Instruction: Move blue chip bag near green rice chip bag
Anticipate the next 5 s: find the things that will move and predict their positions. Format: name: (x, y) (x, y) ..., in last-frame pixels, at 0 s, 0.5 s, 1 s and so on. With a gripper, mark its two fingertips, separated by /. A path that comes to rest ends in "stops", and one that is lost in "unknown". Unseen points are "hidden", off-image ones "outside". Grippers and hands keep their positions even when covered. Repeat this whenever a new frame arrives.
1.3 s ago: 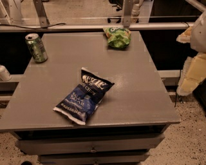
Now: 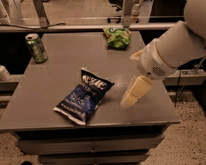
blue chip bag: (84, 96) (84, 96) (84, 96) (82, 94) (85, 90) (92, 84) (108, 73) (113, 71) (125, 64) (138, 55) (143, 50)
robot gripper with yellow fingers: (124, 105)/(131, 58) (101, 106)/(114, 63) (87, 102)/(101, 72) (87, 94)/(95, 79) (92, 85)/(97, 77) (99, 78)/(104, 70) (114, 66)/(119, 58) (119, 64)/(124, 56) (132, 58)/(137, 50) (145, 50)/(150, 44) (150, 45)/(155, 40)

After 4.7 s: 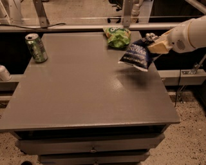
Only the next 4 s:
blue chip bag: (141, 53) (144, 49) (145, 48) (140, 47) (135, 47) (131, 46) (128, 47) stops
robot gripper with yellow fingers: (148, 48)/(153, 42) (150, 45)/(155, 40) (151, 44)/(155, 39) (146, 45)/(150, 40) (140, 46)/(145, 40) (135, 48)/(141, 39) (128, 52)/(139, 37) (136, 51)/(146, 40) (145, 50)/(155, 41)

